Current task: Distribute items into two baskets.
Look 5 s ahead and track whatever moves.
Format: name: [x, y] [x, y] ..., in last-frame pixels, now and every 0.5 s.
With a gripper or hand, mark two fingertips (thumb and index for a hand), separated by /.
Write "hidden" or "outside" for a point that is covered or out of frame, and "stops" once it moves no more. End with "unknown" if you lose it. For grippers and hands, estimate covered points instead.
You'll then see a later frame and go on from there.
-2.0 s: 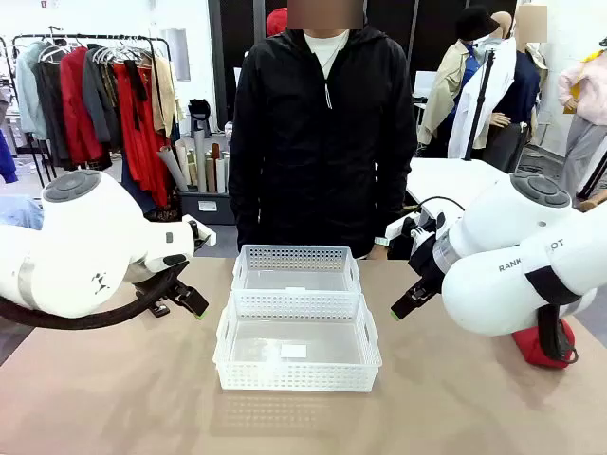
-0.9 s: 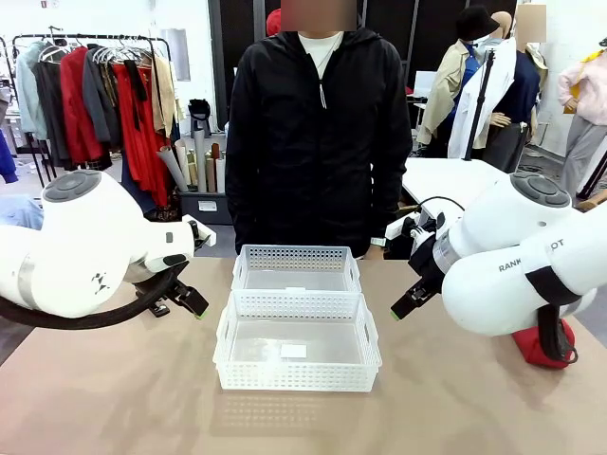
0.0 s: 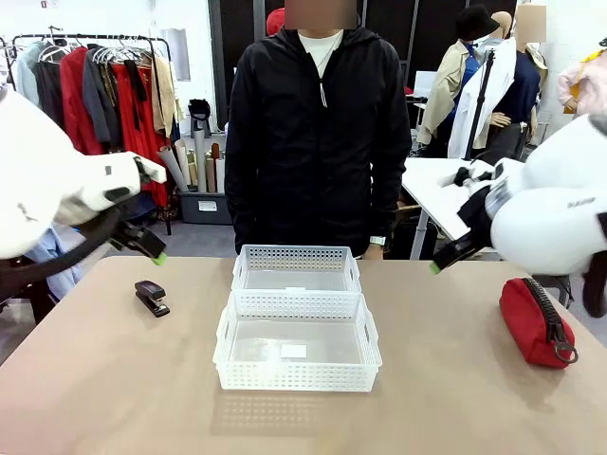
hand on the right: [362, 265]/[368, 277] [365, 265]/[371, 277] [365, 264]/[371, 275] [370, 260]/[375, 271] [383, 204]/[378, 219] [463, 209]/[506, 213] [456, 219]/[498, 224] [448, 228]/[489, 235] [446, 234]/[486, 243] [451, 235]/[493, 246] [457, 240]/[500, 253]
robot's left gripper: [162, 262]/[126, 247] [105, 245]/[73, 232] [74, 225]/[52, 215] [51, 214]/[30, 204] [53, 204]/[31, 197] stops
robot's right gripper: [466, 256]/[432, 271] [519, 225]/[483, 229] [567, 210]/[535, 202] [594, 210]/[571, 203] [590, 219]/[574, 213] [592, 220]/[574, 213] [593, 220]/[574, 213] [593, 221]/[575, 215] [593, 223]/[574, 217] [578, 220]/[551, 213] [583, 247]/[543, 233]

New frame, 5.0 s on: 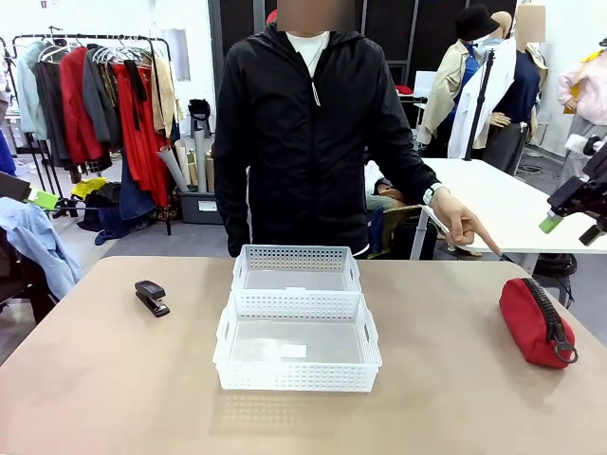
red zippered pouch: [537, 322] [537, 322] [537, 322] [537, 322] [537, 322] [537, 322] [537, 322] [536, 322] [535, 322] [536, 317] [533, 266]
hand on the right: [457, 240]/[500, 253] [456, 241]/[498, 254] [457, 242]/[499, 256] [459, 243]/[500, 257] [442, 242]/[471, 254] [421, 240]/[435, 250] [399, 238]/[398, 246] [375, 261]/[379, 272] [366, 263]/[372, 274] [370, 264]/[376, 276] [371, 265]/[377, 276]
robot's right gripper: [583, 247]/[543, 233] [584, 269]/[540, 257] [582, 283]/[538, 275] [571, 298]/[528, 292] [561, 314]/[519, 308] [559, 320]/[518, 315] [553, 323]/[521, 319] [541, 324]/[530, 323] [537, 324]/[534, 324] [538, 317]/[536, 316] [547, 262]/[544, 262]

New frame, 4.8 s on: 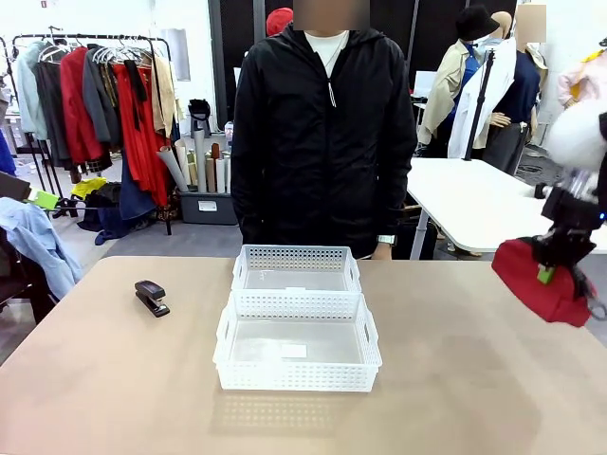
red zippered pouch: [541, 282] [523, 242] [524, 237] [530, 236] [532, 235] [532, 235] [532, 235] [532, 235] [523, 233] [499, 228] [476, 223]
hand on the left: outside outside outside outside [269, 254]/[264, 264] [295, 206]/[290, 215] [320, 164]/[313, 171] [312, 191]/[298, 204] [310, 203]/[293, 218] [312, 205]/[296, 221] [314, 207]/[299, 224]
robot's right gripper: [546, 285]/[543, 285] [528, 244]/[527, 244] [530, 240]/[530, 240] [541, 236]/[541, 237] [541, 237]/[541, 238] [541, 237]/[541, 238] [541, 237]/[541, 238] [541, 237]/[541, 238] [541, 237]/[541, 238] [522, 233]/[523, 234] [481, 224]/[481, 225]

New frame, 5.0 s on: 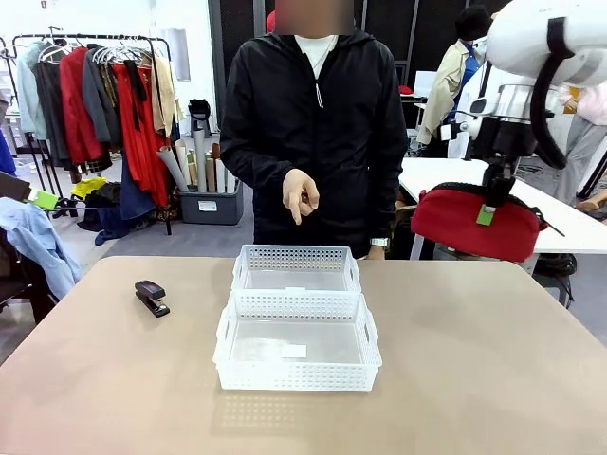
red zippered pouch: [476, 223] [449, 224] [423, 227] [399, 234] [401, 232] [470, 229] [481, 227] [475, 225] [469, 223] stops
hand on the left: [314, 207]/[299, 224] [316, 207]/[302, 224] [319, 207]/[305, 223] [316, 196]/[309, 204] [323, 197]/[312, 182] [325, 180]/[312, 159] [326, 178]/[314, 156] [328, 180]/[317, 158] [328, 187]/[316, 172] [320, 220]/[303, 229] [315, 244]/[296, 270]
robot's right gripper: [481, 224]/[481, 225] [458, 223]/[458, 224] [429, 230]/[430, 231] [406, 235]/[406, 236] [399, 238]/[400, 238] [485, 227]/[486, 228] [477, 228]/[478, 228] stops

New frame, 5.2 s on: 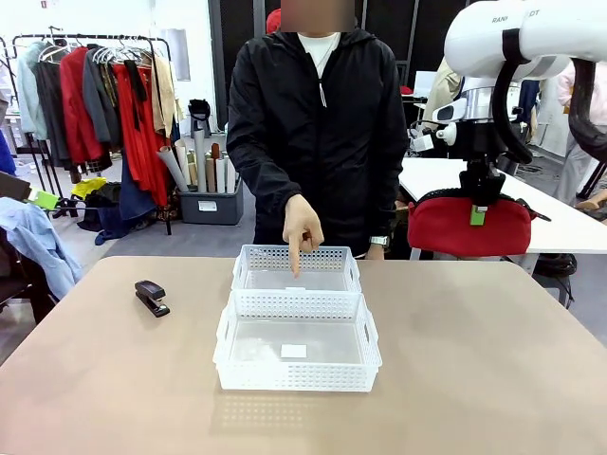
red zippered pouch: [469, 223] [469, 224] [455, 234] [432, 253] [407, 269] [379, 278] [346, 282] [317, 287] [311, 299] [309, 315] [304, 329]
hand on the left: [314, 248]/[296, 277] [312, 244]/[294, 272] [311, 243]/[292, 272] [310, 245]/[292, 273] [311, 245]/[291, 273] [311, 244]/[289, 270] [307, 245]/[285, 267] [303, 243]/[281, 263] outside outside outside
hand on the right: [364, 265]/[370, 277] [360, 264]/[366, 275] [361, 265]/[366, 276] outside outside outside outside [371, 268]/[377, 279] [373, 268]/[379, 280] [375, 268]/[381, 280] [379, 269]/[385, 280]
robot's right gripper: [476, 226]/[477, 226] [475, 226]/[477, 226] [461, 234]/[462, 235] [437, 256]/[438, 256] [414, 271]/[415, 272] [387, 281]/[388, 282] [350, 280]/[350, 281] [324, 289]/[325, 290] [315, 297]/[315, 298] [318, 316]/[318, 317] [311, 330]/[311, 331]

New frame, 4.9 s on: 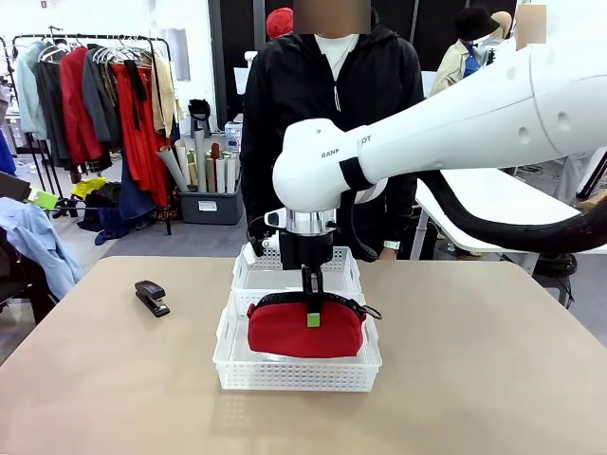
red zippered pouch: [305, 326] [301, 338] [300, 342] stops
hand on the right: [377, 268]/[383, 280] [387, 271]/[393, 283] [393, 275]/[399, 286] [378, 275]/[383, 286] [371, 273]/[377, 284] stops
robot's right gripper: [312, 327]/[313, 328] [307, 339]/[307, 340] [305, 336]/[306, 342] [305, 320]/[308, 337] [311, 286]/[316, 309] [314, 285]/[319, 309] [314, 286]/[319, 310] [314, 286]/[319, 310] [319, 280]/[323, 304] [372, 237]/[363, 256] [454, 223]/[436, 232]

